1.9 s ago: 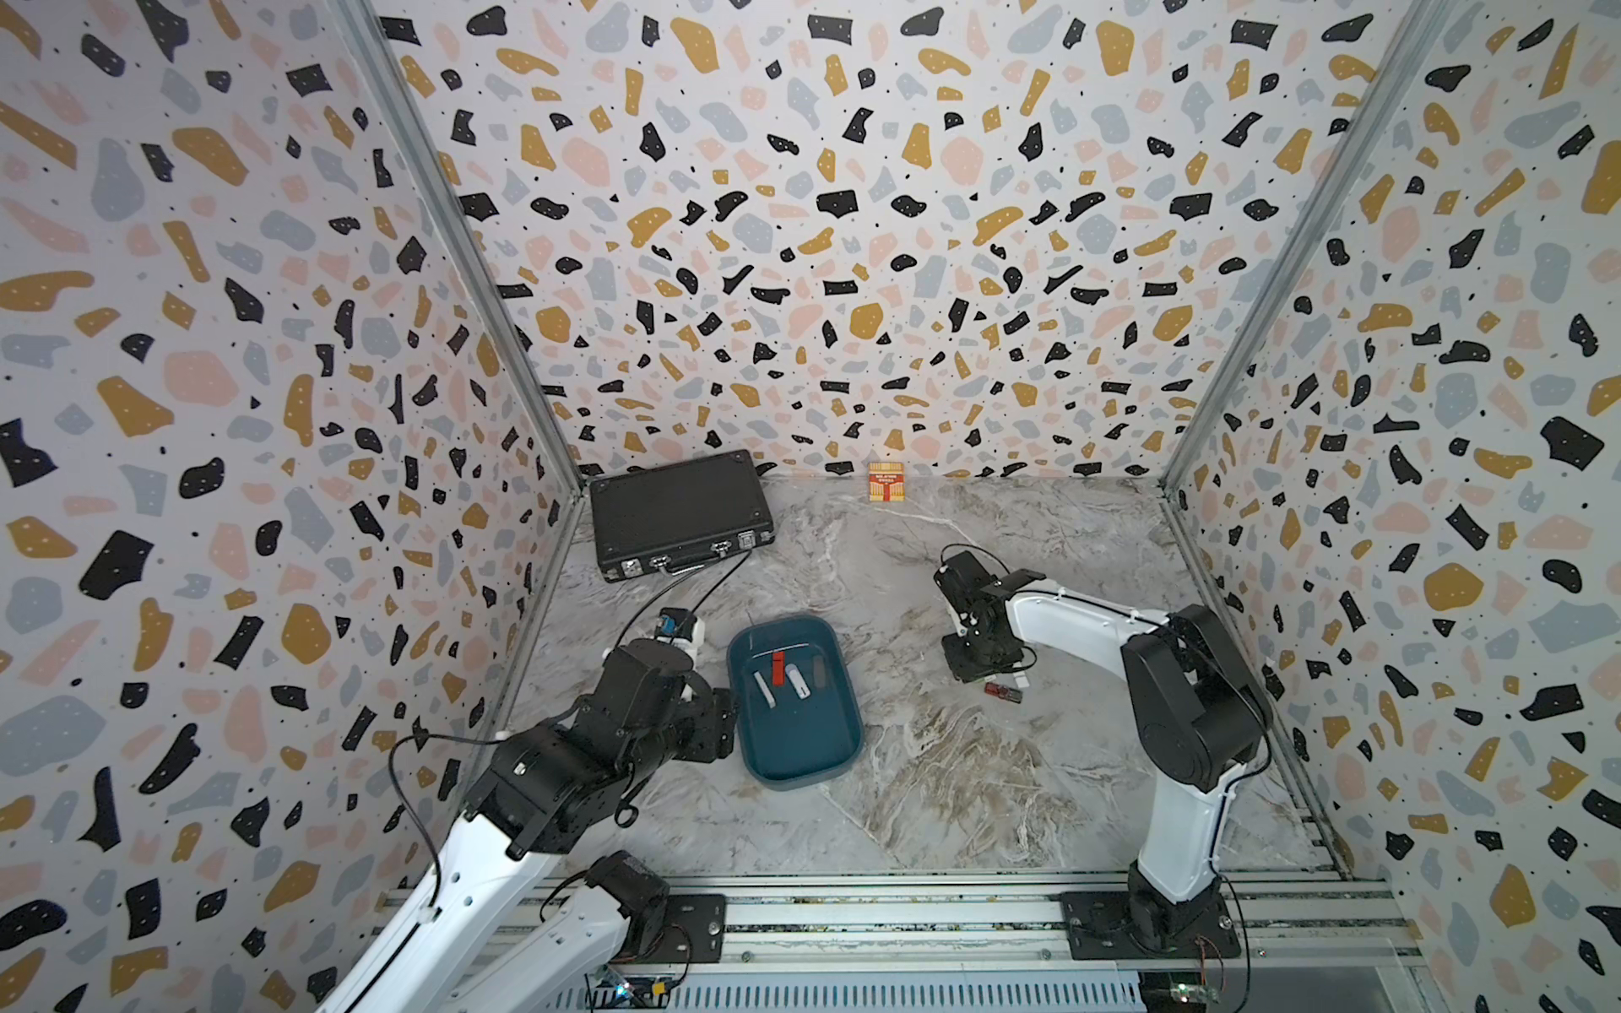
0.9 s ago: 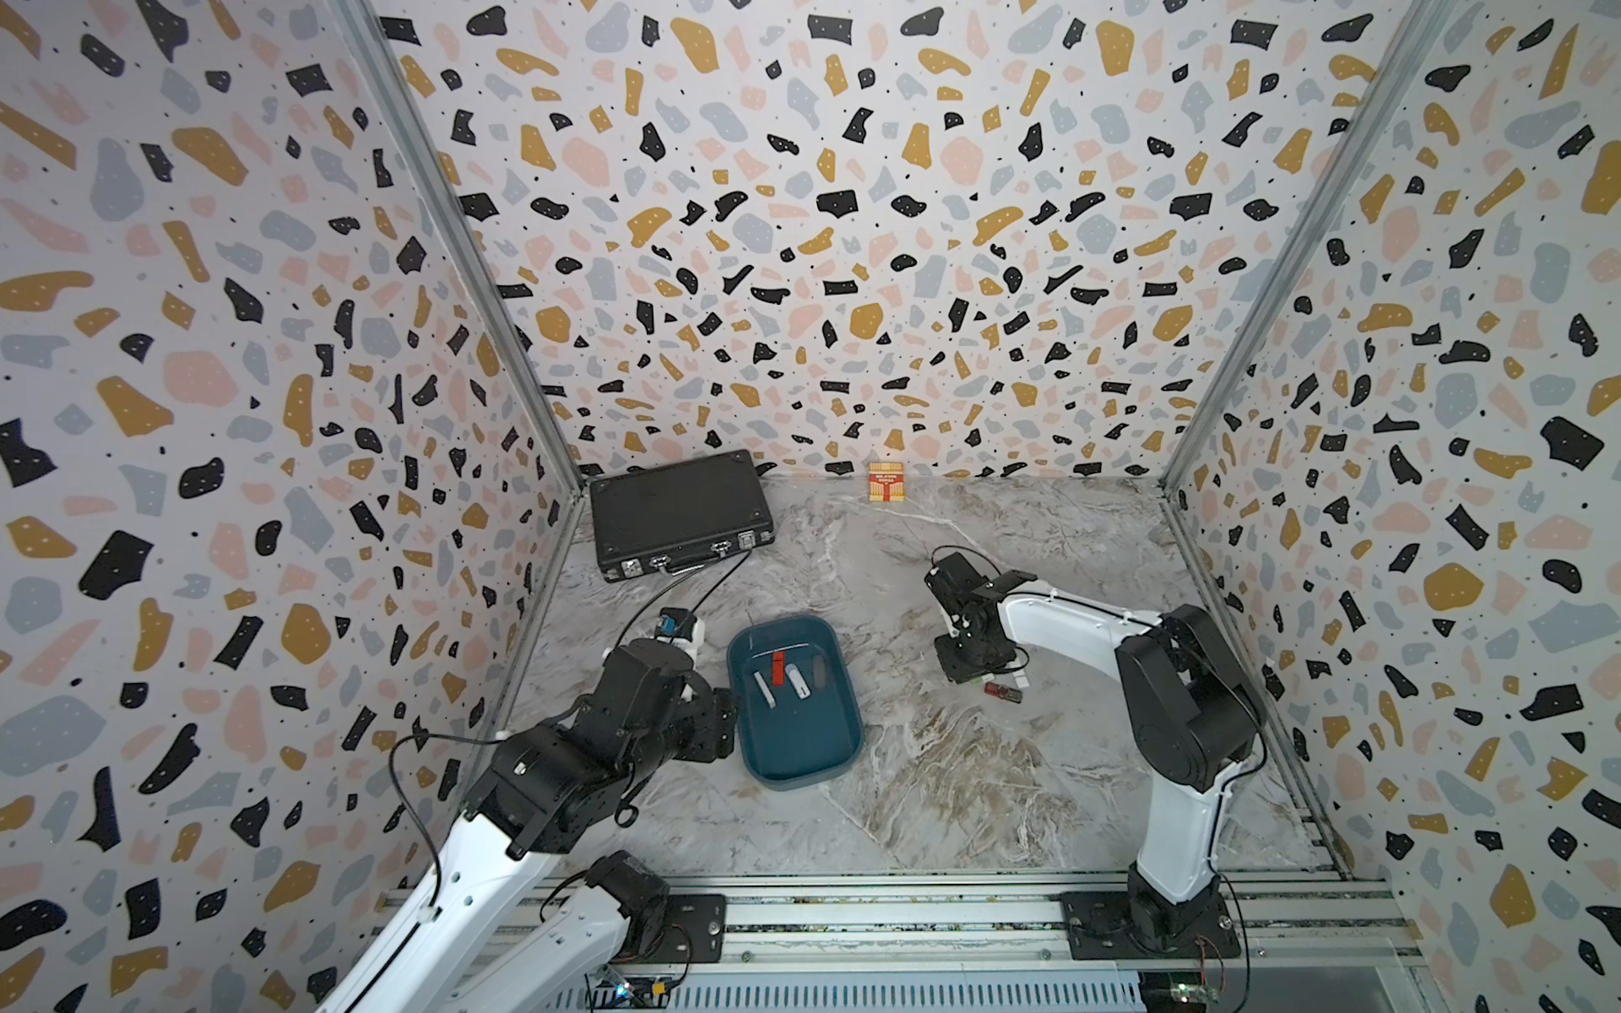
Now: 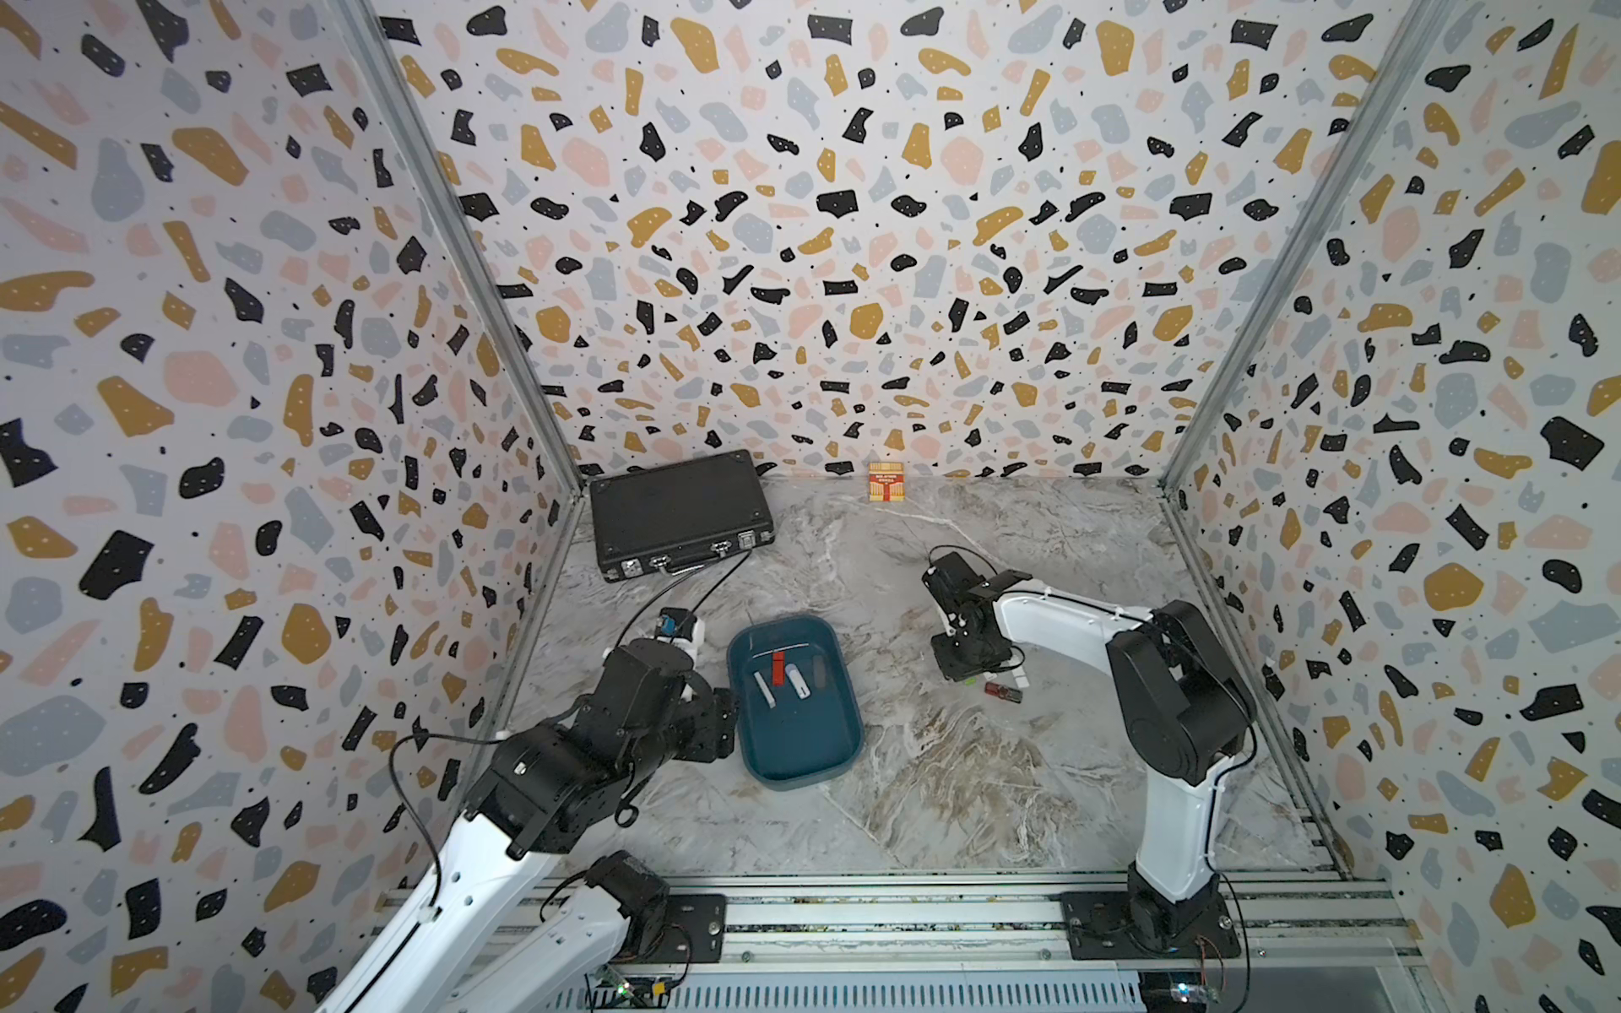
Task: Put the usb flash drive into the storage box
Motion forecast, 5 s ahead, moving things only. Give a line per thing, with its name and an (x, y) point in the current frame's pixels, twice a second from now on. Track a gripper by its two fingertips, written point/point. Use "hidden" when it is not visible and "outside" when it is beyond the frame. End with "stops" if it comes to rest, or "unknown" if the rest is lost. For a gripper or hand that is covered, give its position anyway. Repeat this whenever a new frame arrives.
green usb flash drive: hidden (965, 674) (861, 664) hidden (803, 732) (803, 732) (803, 732) (803, 732) hidden hidden hidden
robot's left gripper: (684, 697)/(739, 701) (684, 697)/(739, 701) (681, 697)/(737, 700) (678, 696)/(734, 699) (678, 696)/(734, 699) (678, 696)/(734, 699) (717, 699)/(768, 707) (950, 702)/(979, 743) (1003, 704)/(1014, 745) (1020, 680)/(1024, 715) (1013, 689)/(1015, 717)
robot's right gripper: (954, 671)/(968, 666) (953, 668)/(963, 665) (859, 671)/(868, 667) (799, 725)/(808, 720) (798, 726)/(820, 711) (902, 624)/(968, 593) (1032, 655)/(1100, 660) (1088, 686)/(1146, 715) (1089, 685)/(1138, 718) (1082, 685)/(1129, 717) (1080, 690)/(1124, 719)

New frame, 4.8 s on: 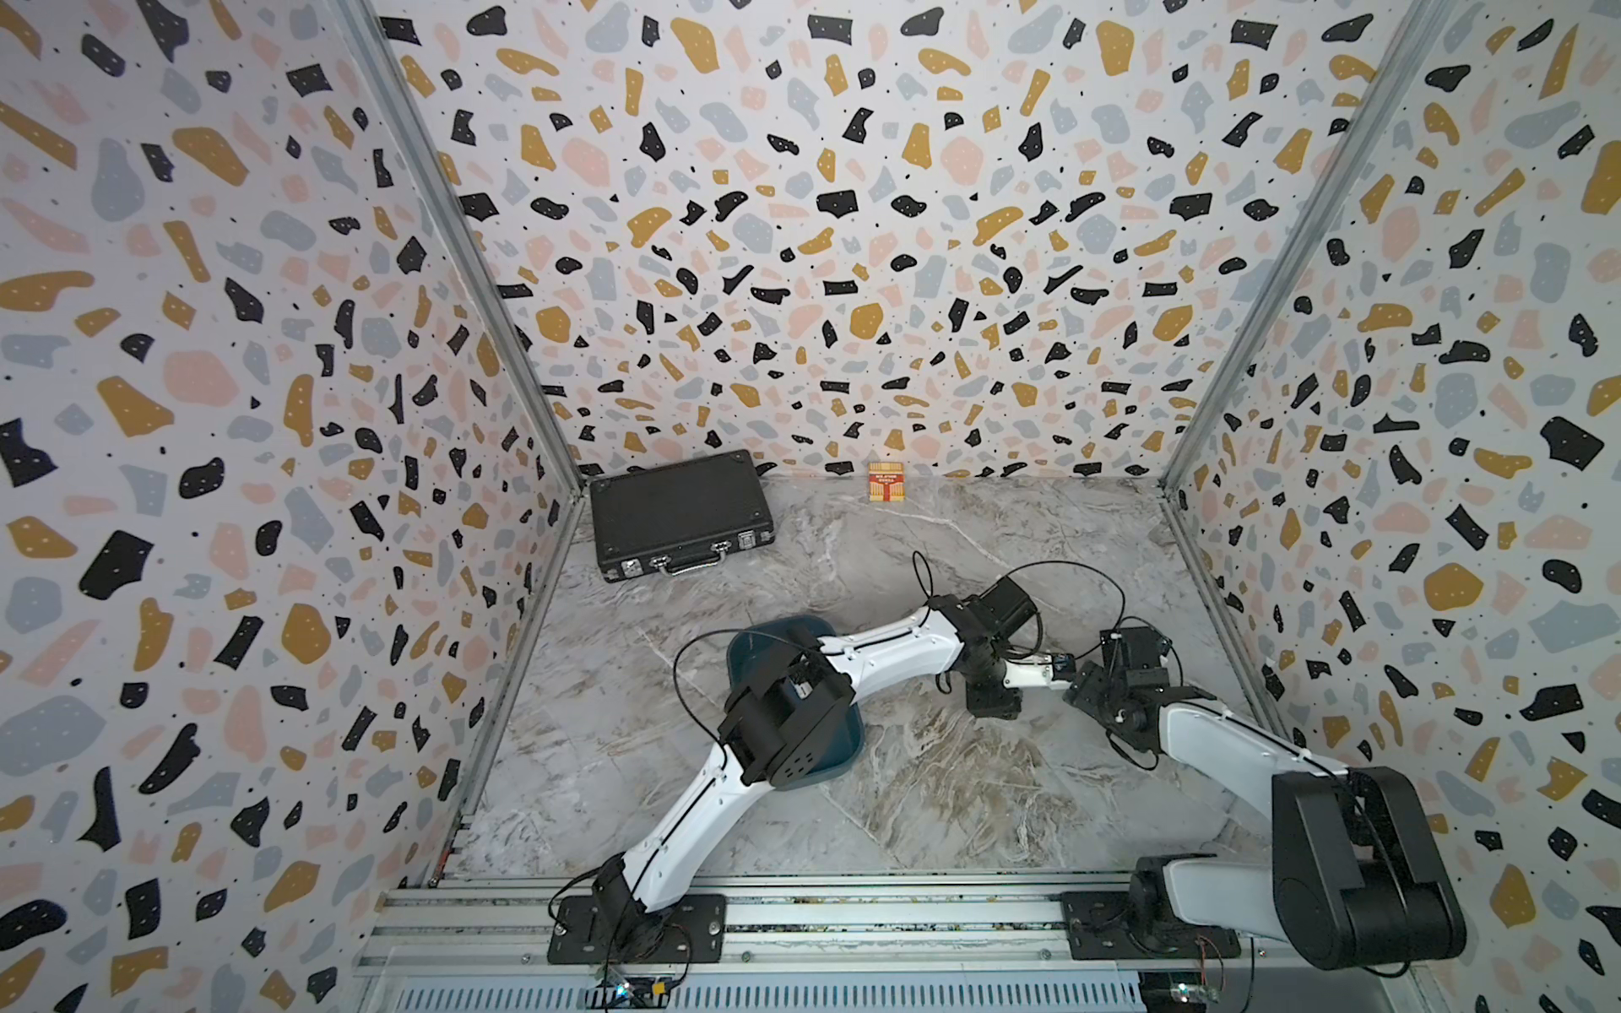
robot's left gripper: (1014, 690)/(1016, 721) (1010, 684)/(1012, 710) (1008, 685)/(1010, 706) (1005, 685)/(1006, 691) (794, 643)/(801, 645) (737, 721)/(745, 721) (748, 710)/(755, 710) (786, 705)/(793, 705) (805, 713)/(828, 712) (734, 676)/(775, 678) (714, 704)/(756, 709)
robot's right gripper: (1081, 689)/(1125, 719) (1080, 690)/(1124, 719) (1080, 688)/(1122, 716) (1080, 688)/(1121, 715) (1080, 689)/(1118, 714) (1077, 688)/(1115, 713) (1076, 687)/(1114, 712) (1074, 685)/(1112, 709) (1071, 683)/(1109, 706) (1017, 669)/(1058, 680) (1014, 680)/(1048, 684)

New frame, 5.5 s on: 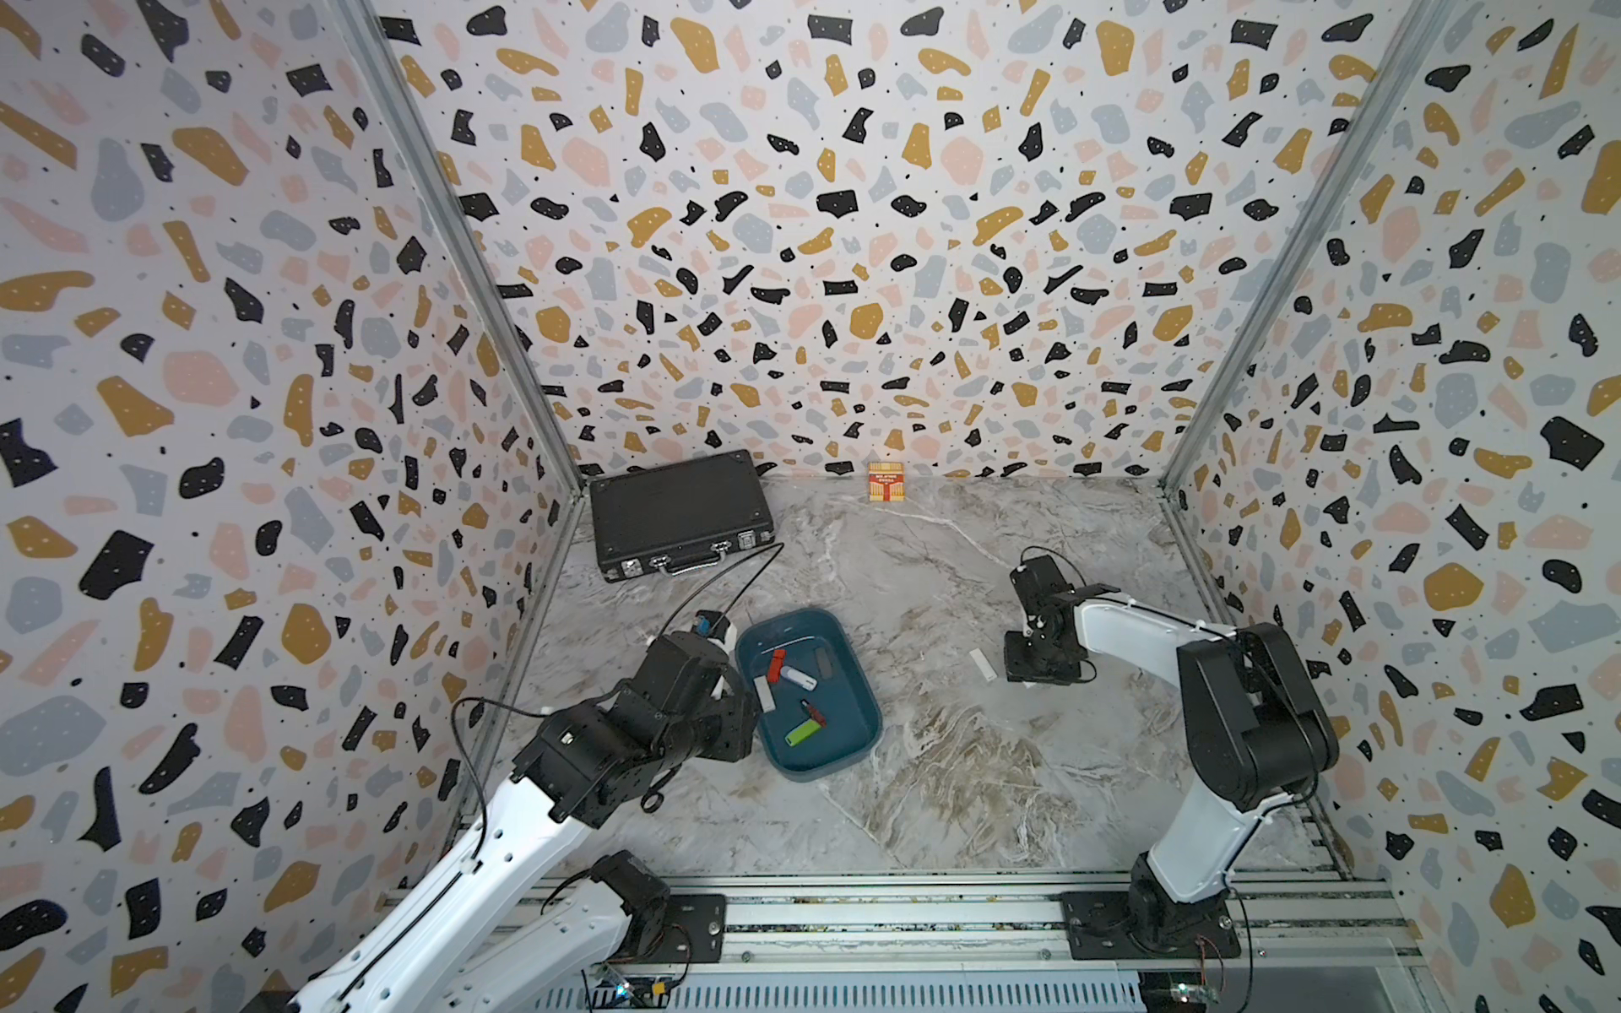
white usb flash drive: hidden hidden (846, 689) (842, 709) (838, 727) (838, 727) (838, 727) hidden hidden hidden hidden
robot's left gripper: (716, 706)/(758, 711) (716, 706)/(758, 711) (711, 703)/(753, 708) (707, 701)/(750, 705) (707, 702)/(751, 705) (736, 704)/(776, 709) (927, 685)/(963, 697) (970, 680)/(1004, 694) (984, 669)/(1017, 683) (970, 662)/(997, 673) (970, 656)/(1001, 668)
robot's right gripper: (1010, 675)/(1038, 677) (1010, 673)/(1022, 674) (903, 677)/(913, 675) (828, 711)/(850, 700) (882, 660)/(910, 648) (1027, 651)/(1063, 653) (1100, 686)/(1134, 702) stops

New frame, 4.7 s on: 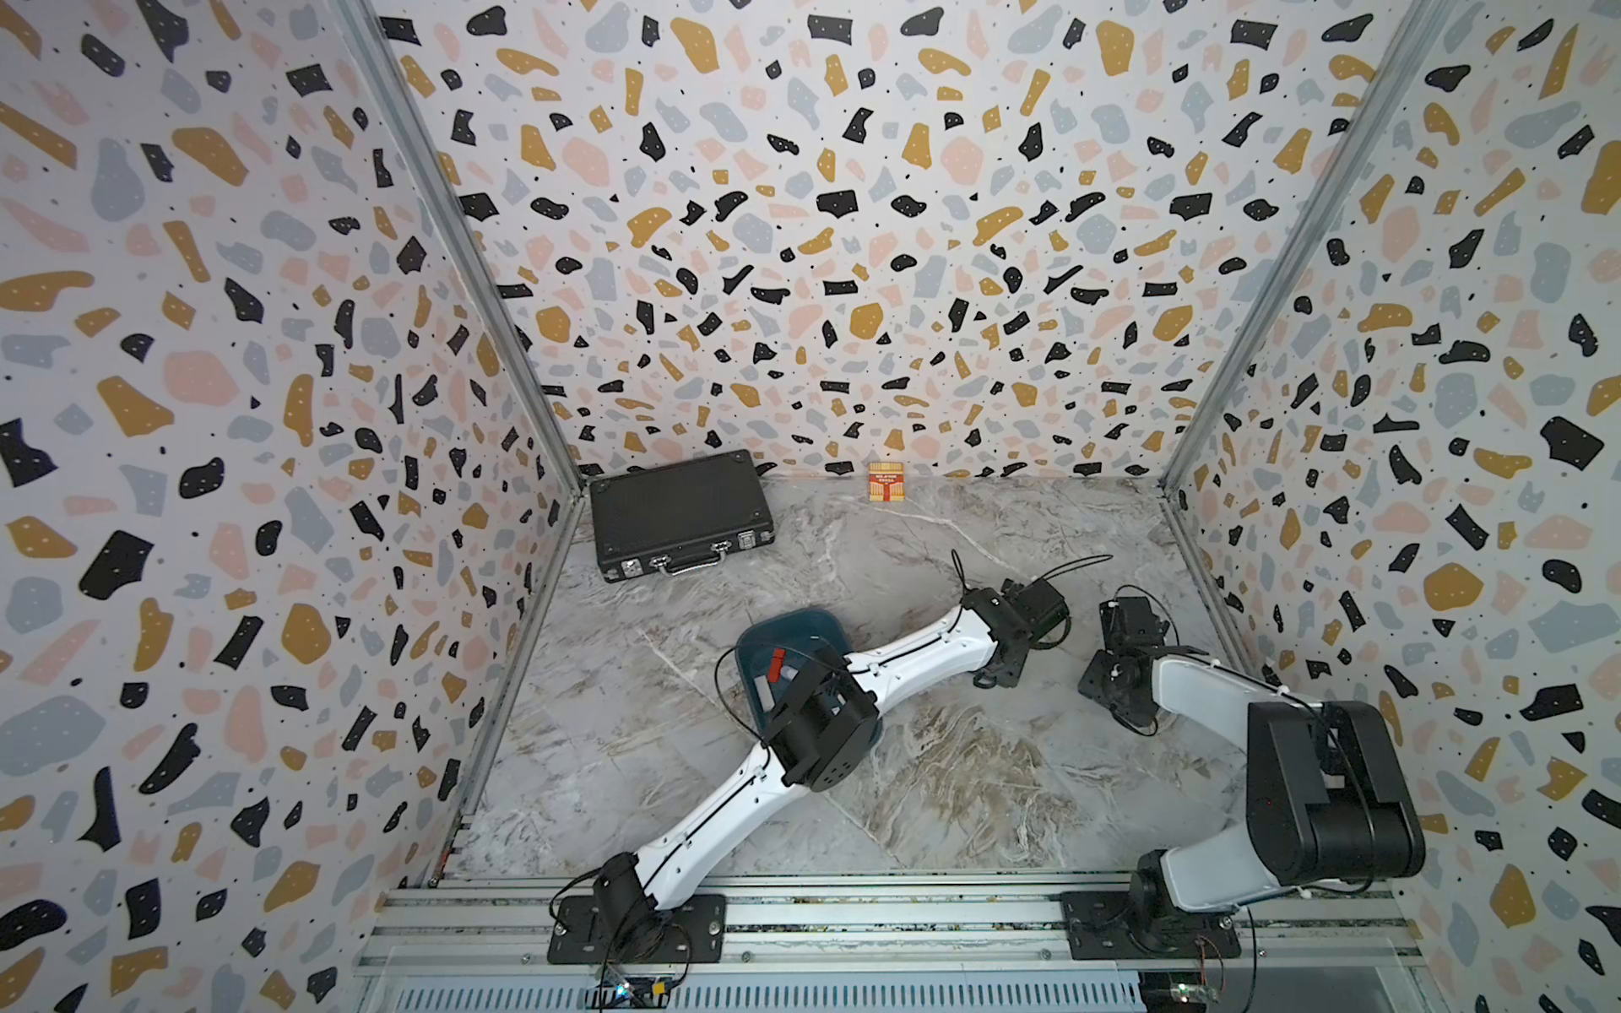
robot's left gripper: (971, 657)/(999, 669) (975, 655)/(999, 665) (981, 657)/(992, 663) (973, 653)/(983, 657) (817, 655)/(829, 656) (806, 685)/(836, 687) (714, 643)/(763, 641) (618, 667)/(686, 653) (630, 652)/(689, 645) (640, 640)/(704, 635) (642, 639)/(706, 635)
robot's right gripper: (1097, 687)/(1126, 704) (1095, 684)/(1123, 701) (1094, 684)/(1122, 701) (1094, 684)/(1122, 700) (1094, 684)/(1121, 700) (1094, 684)/(1121, 700) (1087, 677)/(1115, 691) (1091, 641)/(1127, 646) (1109, 646)/(1144, 651) (1083, 628)/(1147, 635) (1078, 628)/(1141, 633)

